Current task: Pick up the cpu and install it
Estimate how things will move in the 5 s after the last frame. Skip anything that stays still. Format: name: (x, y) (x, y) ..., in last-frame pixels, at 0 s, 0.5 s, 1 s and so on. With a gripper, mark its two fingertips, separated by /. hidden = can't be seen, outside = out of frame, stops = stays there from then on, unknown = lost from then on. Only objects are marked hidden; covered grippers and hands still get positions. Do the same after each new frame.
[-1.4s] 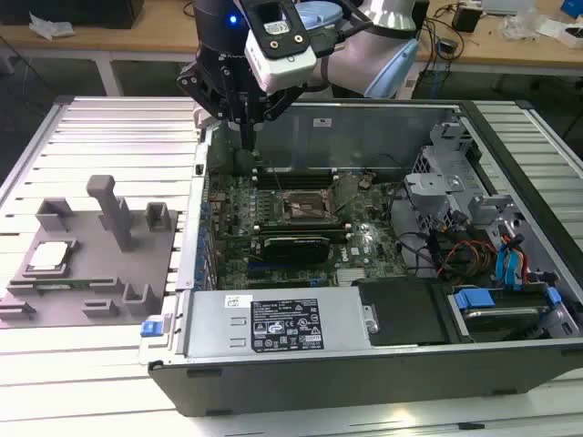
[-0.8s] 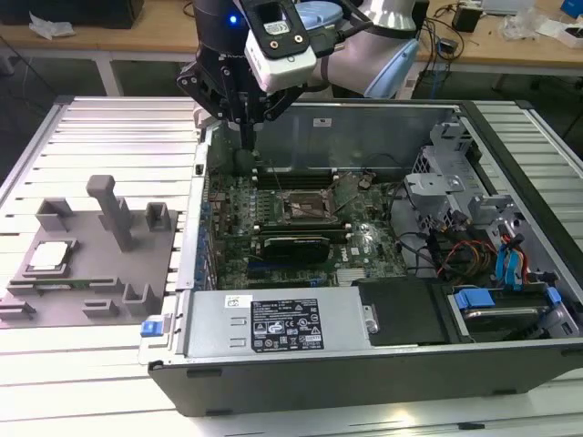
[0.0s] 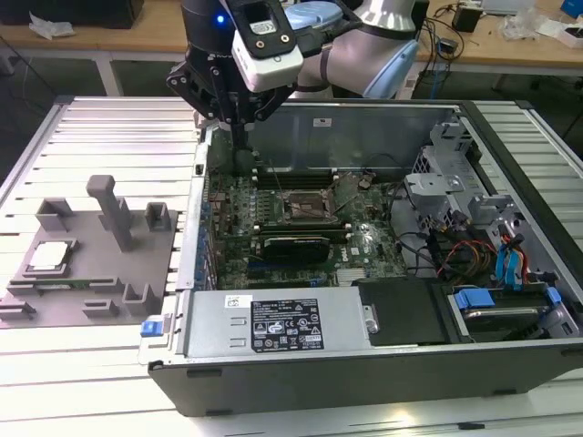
gripper: (241, 150)/(241, 150) (236, 150)/(235, 150) (232, 150)/(232, 150) (230, 150)/(229, 150) (226, 150)/(226, 150) (222, 150)/(221, 150) (218, 150)/(218, 150) (213, 150)/(212, 150) (202, 151)/(201, 151) (194, 151)/(193, 151) (187, 151)/(186, 151)

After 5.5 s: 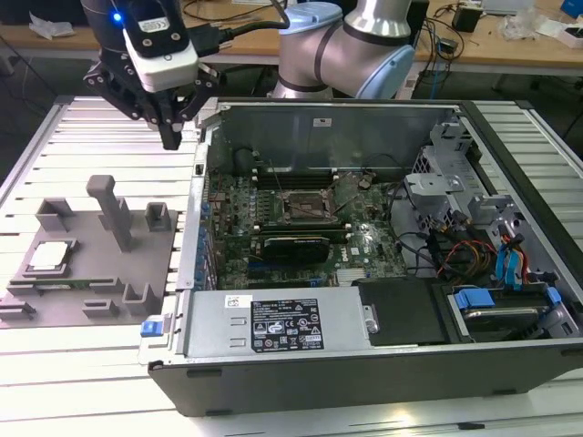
gripper: (178, 151)/(178, 151) (170, 151)/(170, 151) (162, 151)/(161, 151) (152, 151)/(151, 151) (138, 152)/(138, 152) (123, 152)/(122, 152) (106, 153)/(106, 153) (90, 153)/(89, 153) (78, 154)/(78, 154) (63, 156)/(63, 156) (50, 159)/(50, 159)

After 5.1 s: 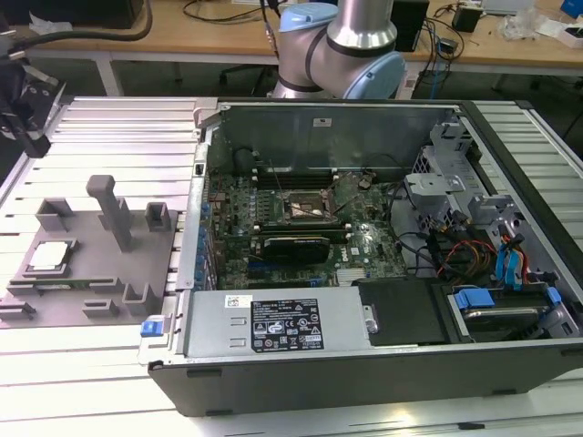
gripper: (48, 159)/(47, 159) (36, 162)/(35, 162) (23, 167)/(23, 167) (26, 174)/(25, 174) (30, 181)/(29, 181) (30, 190)/(30, 190) (30, 197)/(29, 197) (30, 197)/(30, 197) (30, 198)/(30, 198) (30, 198)/(30, 198) (31, 209)/(30, 209)

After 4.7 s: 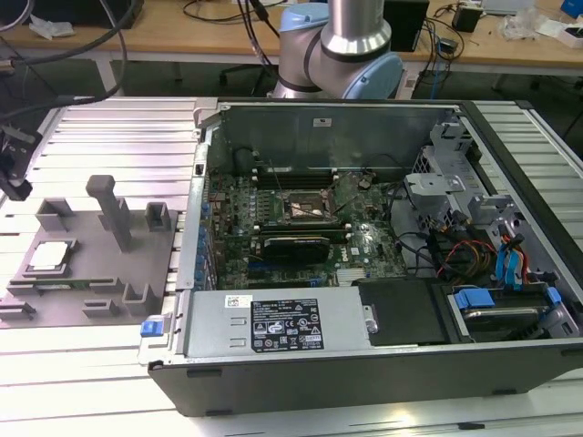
gripper: (30, 201)/(30, 201) (31, 212)/(31, 212) (33, 219)/(32, 219) (35, 227)/(34, 227) (37, 233)/(36, 233) (41, 239)/(41, 239) (45, 244)/(44, 244) (47, 248)/(47, 248) (48, 248)/(47, 248) (57, 248)/(38, 249) (65, 246)/(28, 248)

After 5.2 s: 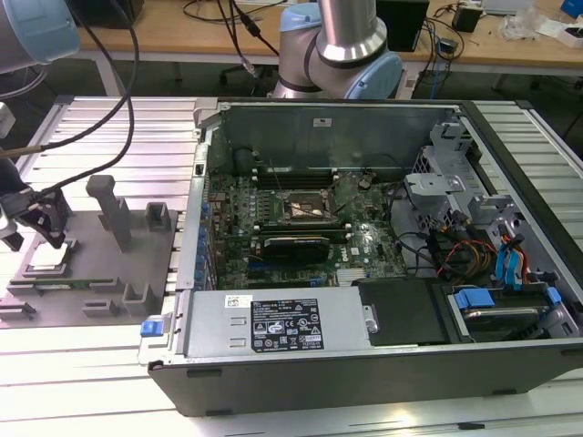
gripper: (65, 246)/(28, 248) (68, 250)/(32, 253) (72, 253)/(36, 256) (73, 255)/(39, 258) stops

